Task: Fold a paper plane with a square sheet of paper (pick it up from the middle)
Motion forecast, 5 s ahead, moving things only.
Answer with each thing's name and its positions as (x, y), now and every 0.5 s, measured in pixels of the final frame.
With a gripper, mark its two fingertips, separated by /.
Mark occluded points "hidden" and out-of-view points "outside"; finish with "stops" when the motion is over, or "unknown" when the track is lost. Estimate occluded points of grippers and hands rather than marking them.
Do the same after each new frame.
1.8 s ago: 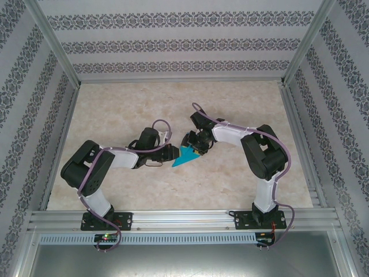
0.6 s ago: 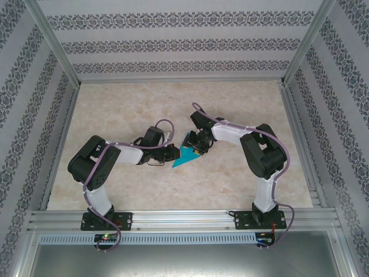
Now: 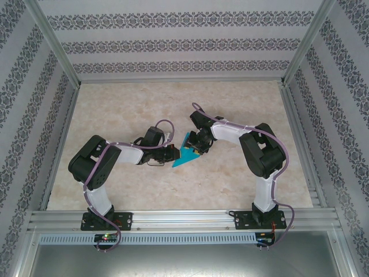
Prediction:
robot's right gripper: (188, 150)/(195, 154) (188, 150)/(195, 154) (188, 149)/(194, 153) (187, 141)/(194, 145) (186, 148)/(186, 148) (184, 151)/(184, 151) (185, 152)/(185, 152) (190, 144)/(190, 144) (182, 149)/(182, 149) (187, 150)/(187, 150) (201, 138)/(201, 138)

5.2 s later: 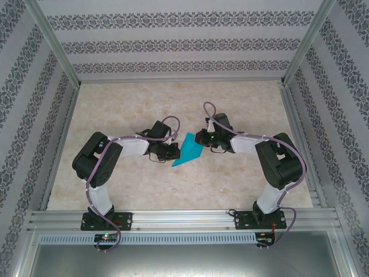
robot's left gripper: (179, 159)/(179, 159) (179, 159)/(179, 159) (179, 159)/(179, 159) (179, 159)/(179, 159) (179, 159)/(179, 159) (179, 159)/(179, 159) (179, 159)/(179, 159) (178, 159)/(178, 159) (180, 163)/(181, 163) (178, 164)/(179, 164) (174, 167)/(174, 167)
robot's right gripper: (196, 139)/(196, 139) (188, 147)/(188, 147) (207, 134)/(207, 134) (188, 144)/(188, 144) (190, 144)/(190, 144) (206, 132)/(206, 132) (185, 148)/(185, 148) (185, 151)/(185, 151) stops

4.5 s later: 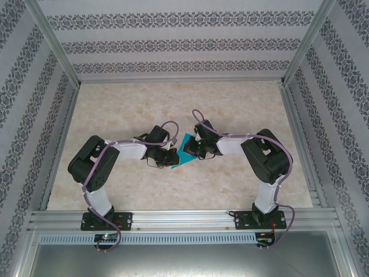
robot's left gripper: (179, 164)/(179, 164) (174, 167)/(174, 167) (174, 161)/(175, 161) (177, 162)/(177, 162) (170, 170)/(171, 169) (175, 160)/(175, 159) (175, 163)/(176, 163) stops
robot's right gripper: (185, 152)/(185, 152) (185, 152)/(185, 152) (184, 152)/(184, 152) (184, 152)/(184, 152) (184, 152)/(184, 152) (184, 152)/(184, 152) (184, 152)/(184, 152) (179, 156)/(179, 156) (180, 158)/(180, 158) (182, 154)/(182, 154) (207, 132)/(207, 132)

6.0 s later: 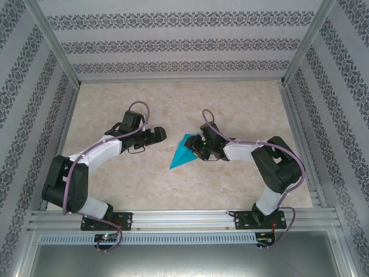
blue folded paper: (187, 151) (186, 150) (184, 144) (179, 127) (176, 129) (174, 130) (161, 132) (147, 135) (156, 142) stops
robot's left gripper: (148, 141)/(164, 136) (146, 142)/(162, 135) (154, 147)/(167, 138) (164, 142)/(171, 132) (169, 136)/(172, 129) (170, 134)/(171, 133) (156, 133)/(157, 133) (140, 135)/(141, 135) (155, 143)/(169, 146) (130, 136)/(150, 130) (118, 147)/(136, 137)
robot's right gripper: (186, 145)/(193, 151) (183, 144)/(187, 148) (181, 140)/(181, 140) (176, 122)/(177, 123) (175, 125)/(175, 125) (173, 125)/(174, 127) (193, 122)/(205, 127) (206, 127)/(221, 133) (209, 129)/(224, 136) (170, 142)/(179, 143) (150, 153)/(157, 153)

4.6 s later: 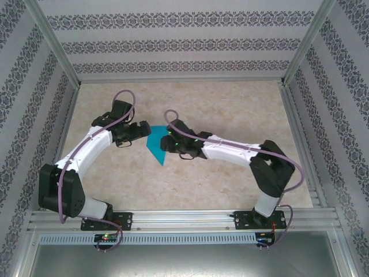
blue folded paper: (158, 144) (158, 144) (164, 146) (169, 148) stops
robot's left gripper: (128, 139)/(147, 132) (118, 147)/(135, 137) (118, 146)/(136, 136) (126, 146)/(142, 136) (135, 150)/(150, 140) (145, 156)/(160, 145) (156, 159)/(165, 151) (159, 158)/(165, 152) (162, 156)/(167, 151) stops
robot's right gripper: (164, 144)/(173, 145) (151, 153)/(158, 153) (163, 157)/(170, 155) (180, 160)/(185, 157) (173, 152)/(181, 152) (174, 154)/(180, 155) (175, 152)/(181, 154) stops

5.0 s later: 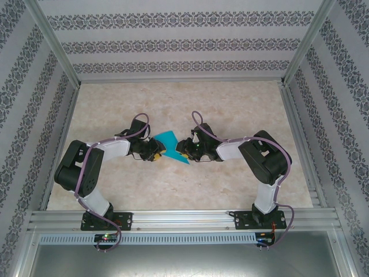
robot's left gripper: (161, 155)/(165, 151) (166, 153)/(168, 150) (168, 152)/(168, 151) (167, 153)/(168, 152) (168, 150)/(168, 149) (167, 150)/(168, 150) (167, 151)/(168, 150) (163, 149)/(166, 146) (148, 142)/(153, 136) (153, 149)/(158, 143) (160, 148)/(163, 143)
robot's right gripper: (176, 150)/(181, 153) (176, 150)/(181, 153) (176, 150)/(181, 153) (174, 151)/(185, 146) (171, 159)/(177, 151) (171, 159)/(175, 152) (172, 156)/(175, 151) (174, 155)/(174, 154) (175, 154)/(175, 154) (173, 152)/(173, 152) (170, 151)/(170, 151)

